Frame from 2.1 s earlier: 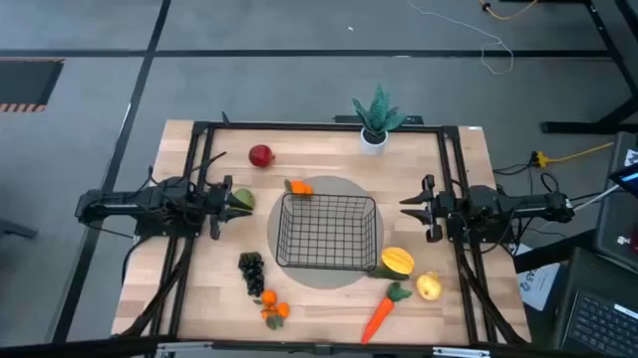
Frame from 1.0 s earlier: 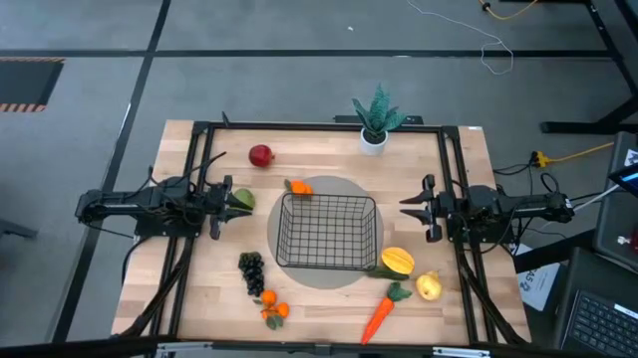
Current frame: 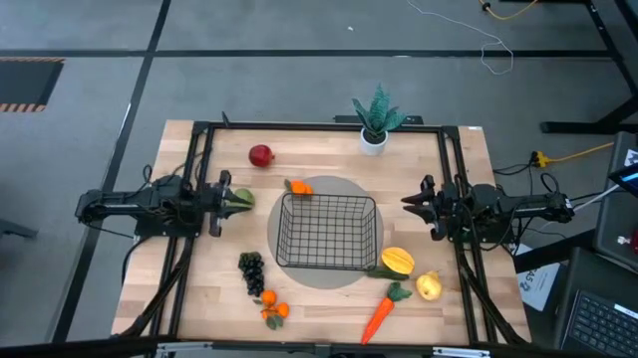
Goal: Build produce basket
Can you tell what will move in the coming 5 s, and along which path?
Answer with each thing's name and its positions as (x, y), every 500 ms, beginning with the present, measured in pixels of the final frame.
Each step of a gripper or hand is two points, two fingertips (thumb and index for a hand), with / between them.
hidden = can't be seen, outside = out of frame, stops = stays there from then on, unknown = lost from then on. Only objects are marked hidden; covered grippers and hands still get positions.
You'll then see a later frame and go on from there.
robot's left gripper: (252, 204)/(251, 208) (230, 188)/(230, 192) (230, 188)/(229, 192) (230, 188)/(230, 192) (231, 188)/(231, 192) (237, 192)/(237, 195) (235, 187)/(234, 191) (255, 185)/(255, 188) (249, 149)/(251, 152) (269, 148)/(271, 151) (268, 140)/(269, 142)
robot's right gripper: (404, 208)/(403, 202) (438, 216)/(431, 210) (423, 208)/(422, 203) (414, 246)/(415, 242) (405, 258)/(406, 253) (401, 252)/(403, 247) (401, 252)/(403, 246) (397, 244)/(399, 238) stops

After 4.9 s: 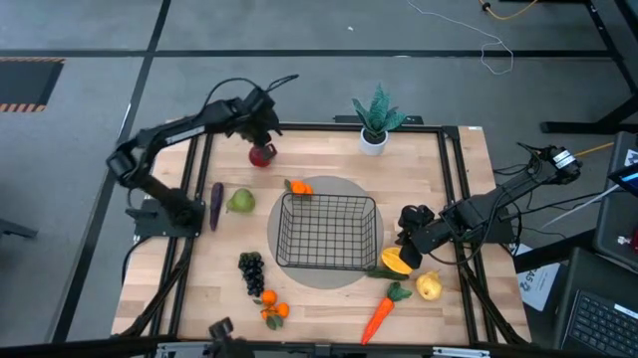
hand on the left: outside outside outside outside (215, 355)/(201, 341) (215, 354)/(203, 341) (217, 353)/(203, 341) (222, 352)/(208, 344) (229, 344)/(213, 342) (237, 336)/(211, 341) (234, 335)/(224, 336)
robot's left gripper: (268, 138)/(270, 140) (274, 148)/(274, 151) (278, 154)/(278, 157) (277, 156)/(277, 158) (277, 156)/(277, 158) (277, 156)/(277, 159) (277, 156)/(276, 158) (276, 158)/(276, 160) (276, 157)/(276, 160) (276, 154)/(276, 157) (273, 150)/(273, 157)

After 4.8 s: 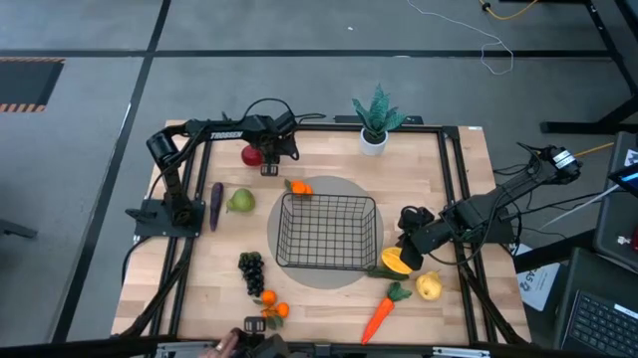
red pomegranate: (252, 155) (252, 155) (249, 154) (247, 154) (244, 152) (247, 148) (259, 148) (290, 178) (322, 209) (337, 211) (316, 229)
hand on the left: (236, 336)/(226, 336) (230, 333)/(220, 336) (226, 335)/(216, 338) (222, 336)/(212, 339) (219, 337)/(209, 341) (219, 337)/(209, 342) outside outside outside outside outside
robot's left gripper: (276, 152)/(275, 158) (273, 150)/(273, 157) (269, 153)/(270, 159) (265, 153)/(265, 159) (262, 155)/(262, 155) (263, 150)/(263, 150) (276, 147)/(276, 147) (311, 178)/(311, 178) (338, 222)/(338, 222) (341, 213)/(341, 213) (342, 207)/(340, 211)

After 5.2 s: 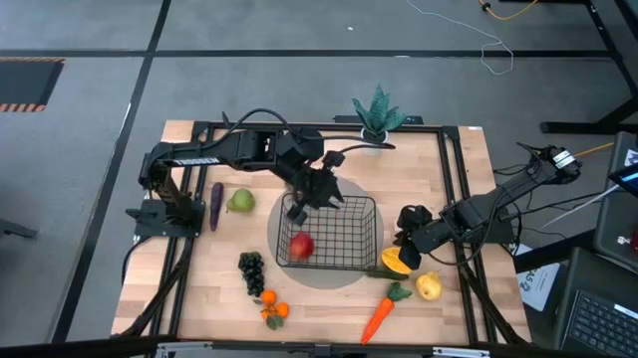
green pear: (241, 201) (241, 201) (241, 201) (241, 201) (242, 200) (244, 197) (261, 183) (264, 178) stops
robot's left gripper: (344, 201)/(341, 206) (304, 175)/(303, 180) (280, 162)/(280, 165) (254, 183)/(255, 186) (228, 215)/(230, 218) (232, 202)/(235, 204) (258, 183)/(261, 185) (251, 194)/(253, 196) stops

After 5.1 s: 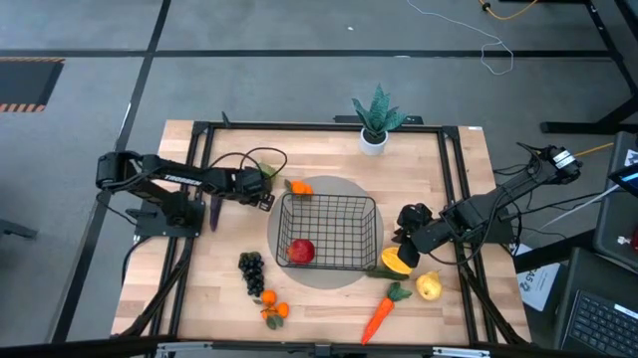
green pear: (263, 175) (263, 174) (263, 174) (264, 174) (265, 174) (265, 173) (267, 172) (268, 175) (273, 166) (276, 174) (289, 170)
robot's left gripper: (255, 196)/(258, 197) (256, 190)/(258, 191) (251, 192)/(254, 193) (247, 186)/(253, 188) (250, 183)/(256, 186) (249, 183)/(255, 187) (251, 184)/(252, 185) (254, 183)/(254, 183) (260, 163)/(260, 163) (268, 162)/(268, 162) (280, 154)/(280, 154)

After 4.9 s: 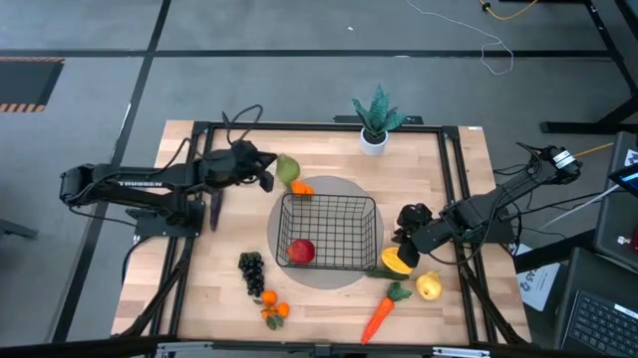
green pear: (287, 168) (296, 179) (300, 194) (306, 209) (316, 215) (330, 224) (332, 226) (333, 224) (341, 229) stops
robot's left gripper: (278, 155)/(278, 155) (288, 163)/(288, 163) (292, 177)/(292, 177) (301, 192)/(301, 192) (315, 199)/(315, 199) (334, 209)/(334, 209) (335, 210)/(335, 210) (338, 204)/(338, 204) (352, 215)/(352, 215) stops
robot's right gripper: (392, 241)/(394, 235) (392, 241)/(394, 235) (392, 241)/(394, 235) (392, 241)/(394, 235) (393, 243)/(395, 237) (400, 251)/(402, 245) (409, 252)/(410, 245) (416, 262)/(417, 256) stops

